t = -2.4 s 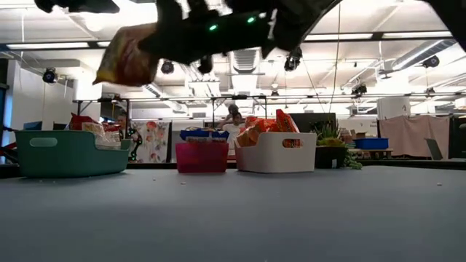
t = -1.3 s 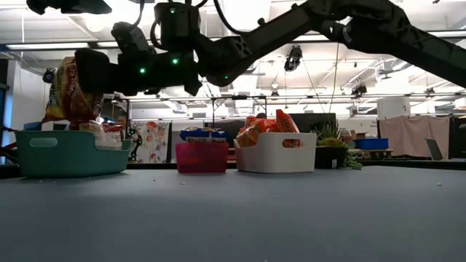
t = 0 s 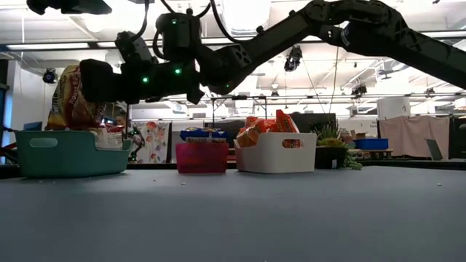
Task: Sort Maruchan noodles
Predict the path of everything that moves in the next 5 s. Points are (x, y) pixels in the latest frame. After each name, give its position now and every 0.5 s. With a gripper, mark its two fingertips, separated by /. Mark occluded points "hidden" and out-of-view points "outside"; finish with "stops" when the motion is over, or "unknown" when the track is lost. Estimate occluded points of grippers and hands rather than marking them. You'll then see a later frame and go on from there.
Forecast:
red and yellow noodle packet: (76, 99) (62, 113) (56, 119) (55, 120) stops
robot's left gripper: (110, 11)/(112, 10) (110, 11)/(112, 10) (110, 11)/(112, 10) (110, 11)/(112, 10) (113, 11)/(114, 11) outside outside (103, 45)/(103, 44) (65, 91)/(59, 93) (51, 108)/(42, 114) (80, 89)/(75, 91)
robot's right gripper: (90, 86)/(98, 87) (90, 92)/(101, 93) (91, 96)/(99, 96) (91, 89)/(93, 89) (165, 88)/(165, 88) (219, 61)/(219, 61) (251, 42)/(251, 42) (253, 49)/(253, 49) (254, 51)/(254, 51) stops

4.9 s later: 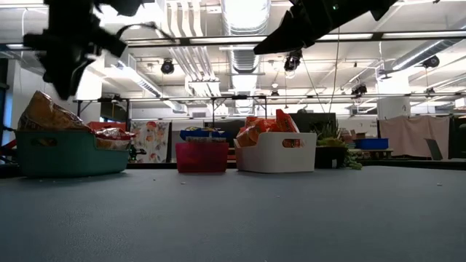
robot's left gripper: (68, 97)/(62, 101) (164, 40)/(159, 37) (165, 51)/(162, 49) (151, 38)/(150, 36) (145, 35)/(144, 34) (144, 49)/(143, 48) (145, 53)/(145, 52) (138, 61)/(137, 59) (143, 75)/(143, 73) (147, 55)/(147, 53) (124, 41)/(124, 39)
robot's right gripper: (254, 52)/(254, 52) (261, 63)/(261, 63) (285, 59)/(285, 59) (313, 53)/(313, 53) (332, 28)/(332, 28) (353, 31)/(353, 31) (355, 54)/(355, 54) (356, 85)/(356, 85) (356, 91)/(356, 91) stops

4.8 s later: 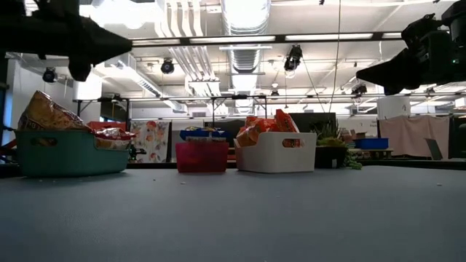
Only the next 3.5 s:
robot's left gripper: (133, 46)/(133, 43) (118, 56)/(118, 53) (120, 77)/(120, 76) (121, 80)/(121, 78) stops

